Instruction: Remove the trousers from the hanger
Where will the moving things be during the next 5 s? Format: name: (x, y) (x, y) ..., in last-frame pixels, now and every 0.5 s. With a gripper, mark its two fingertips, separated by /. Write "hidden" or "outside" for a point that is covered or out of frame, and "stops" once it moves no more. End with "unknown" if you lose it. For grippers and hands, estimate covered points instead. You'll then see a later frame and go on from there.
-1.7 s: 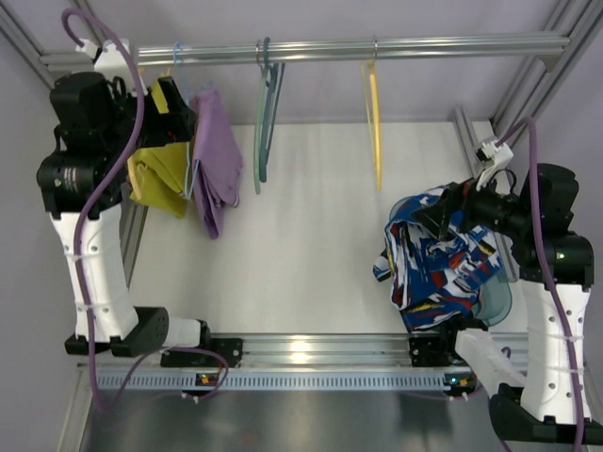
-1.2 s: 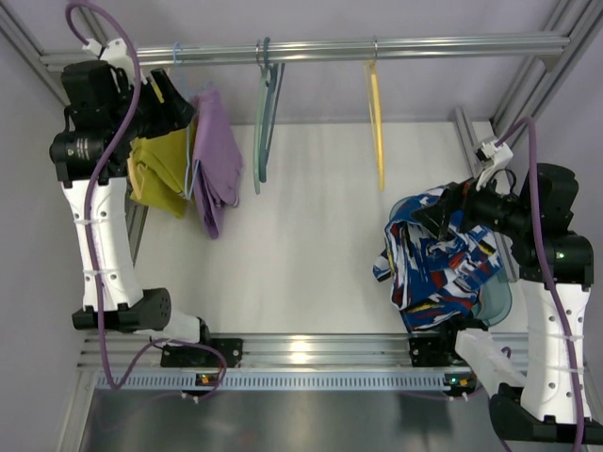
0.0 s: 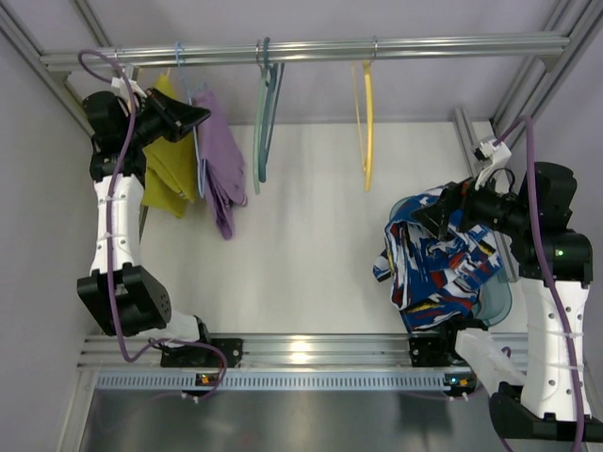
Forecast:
purple trousers: (219, 160) (217, 146) (215, 164) (219, 206) (215, 232) (209, 232) (206, 229) (206, 228) (206, 225) (206, 211) (215, 205)
light blue wire hanger: (197, 126) (191, 122) (195, 156) (195, 191) (191, 209) (186, 205) (182, 198) (182, 197) stops
left gripper: (208, 111)/(210, 114) (206, 106)/(209, 109) (211, 143)/(214, 146) (212, 174)/(215, 177) (208, 186)/(211, 189) (203, 181)/(206, 184) (198, 173)/(201, 176) stops
right gripper: (411, 215)/(440, 195) (409, 216)/(438, 195) (407, 212)/(432, 191) (365, 218)/(384, 185) (301, 238)/(316, 194) (260, 255)/(275, 209) (229, 266)/(246, 219) (221, 267)/(239, 221) (216, 261)/(236, 216) (221, 240)/(233, 212) (237, 210)/(241, 197)

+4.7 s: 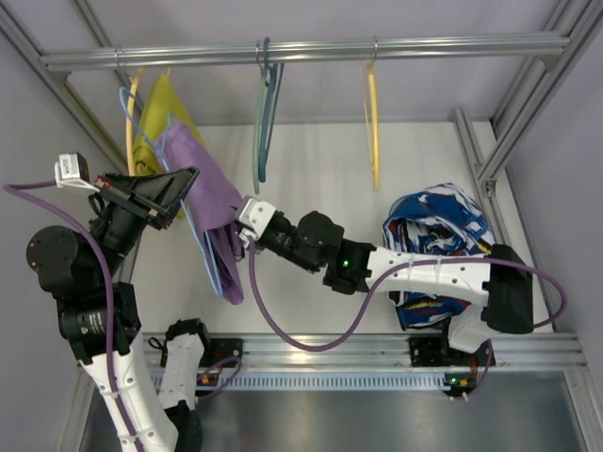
purple trousers: (205, 202) (223, 207) (227, 210) (241, 161) (338, 144) (470, 118) (565, 218) (519, 227) (458, 241) (447, 242) (441, 244)
light blue wire hanger: (180, 192) (186, 195) (195, 216) (205, 232) (210, 239) (210, 239) (210, 240) (210, 240) (207, 239) (203, 235) (202, 234)
left gripper: (196, 168)/(199, 171) (201, 177)/(204, 180) (211, 195)/(213, 198) (219, 215)/(221, 218) (223, 225)/(226, 228) (224, 225)/(226, 228) (225, 226)/(228, 229) (224, 228)/(227, 231) (223, 229)/(225, 232) (220, 224)/(222, 228) (219, 223)/(221, 226)
right gripper: (226, 226)/(232, 211) (246, 196)/(249, 185) (264, 162)/(265, 154) (289, 111)/(291, 102) (394, 62)/(396, 52) (561, 14)/(567, 5) outside (551, 181)/(556, 177) (472, 187)/(476, 184) (434, 200)/(439, 195) (432, 215)/(440, 206)

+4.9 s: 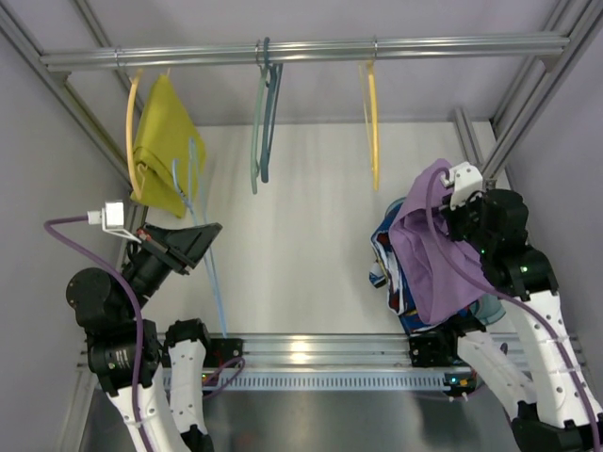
light blue wire hanger: (203, 234) (202, 231) (196, 209) (190, 187) (189, 165) (209, 136) (235, 105) (242, 106) (244, 117) stops
left gripper: (220, 223)/(221, 227) (219, 220)/(221, 223) (213, 199)/(216, 202) (208, 178)/(211, 181) (204, 155)/(207, 158) (222, 124)/(225, 127) (248, 93)/(251, 96) (255, 94)/(258, 97) (249, 101)/(260, 107) (196, 78)/(255, 100) (172, 103)/(228, 118)
right gripper: (435, 212)/(441, 205) (418, 230)/(437, 211) (413, 225)/(435, 200) (408, 220)/(433, 189) (399, 199)/(424, 168) (392, 179)/(416, 152) (393, 179)/(419, 151) (395, 181)/(420, 153) (395, 184)/(421, 154) (397, 186)/(424, 155) (400, 192)/(430, 159)

